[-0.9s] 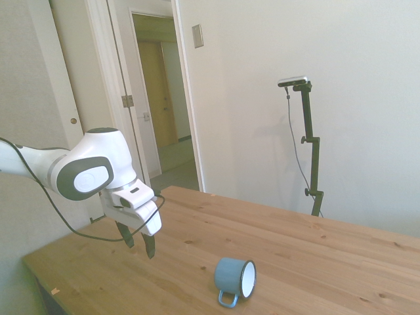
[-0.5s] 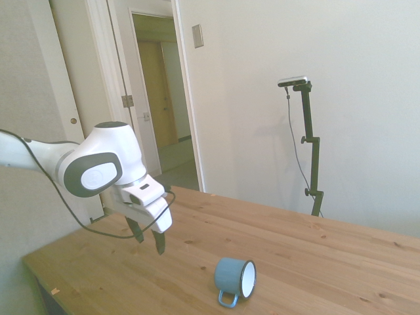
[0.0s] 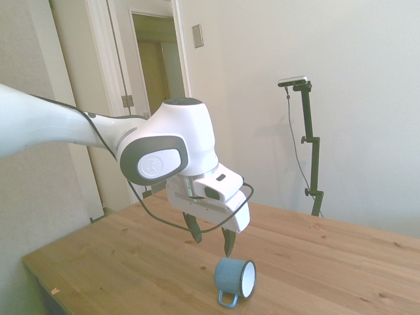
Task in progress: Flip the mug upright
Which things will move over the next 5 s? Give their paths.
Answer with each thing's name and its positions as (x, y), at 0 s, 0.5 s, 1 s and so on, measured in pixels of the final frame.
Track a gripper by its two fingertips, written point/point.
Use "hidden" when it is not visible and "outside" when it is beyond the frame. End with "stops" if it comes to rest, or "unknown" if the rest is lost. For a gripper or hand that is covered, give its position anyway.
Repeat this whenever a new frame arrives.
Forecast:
blue enamel mug: (234, 280) (234, 280) (234, 280) (234, 280) (232, 279) (229, 279) (225, 278) (217, 276) (214, 274) (214, 271) (215, 257)
gripper: (226, 253)/(200, 241) (254, 263)/(225, 250) (253, 273)/(225, 256) (245, 277)/(219, 257) (238, 274)/(213, 253) (228, 270)/(205, 248) (227, 272)/(205, 248) (221, 267)/(206, 250) (217, 265)/(209, 255) (212, 255)/(212, 255) (206, 238)/(206, 238)

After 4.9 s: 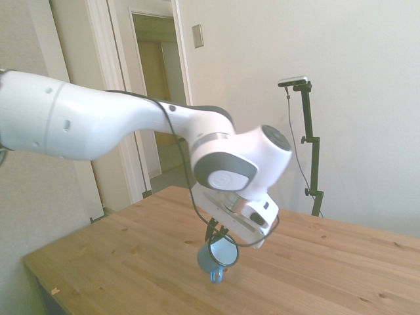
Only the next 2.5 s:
blue enamel mug: (218, 256) (205, 259) (208, 271) (212, 281) (218, 285) (221, 287)
gripper: (210, 241)/(210, 241) (193, 246)/(193, 246) (196, 258)/(196, 258) (201, 269)/(200, 269) (203, 269)/(203, 269) (212, 267)/(206, 265)

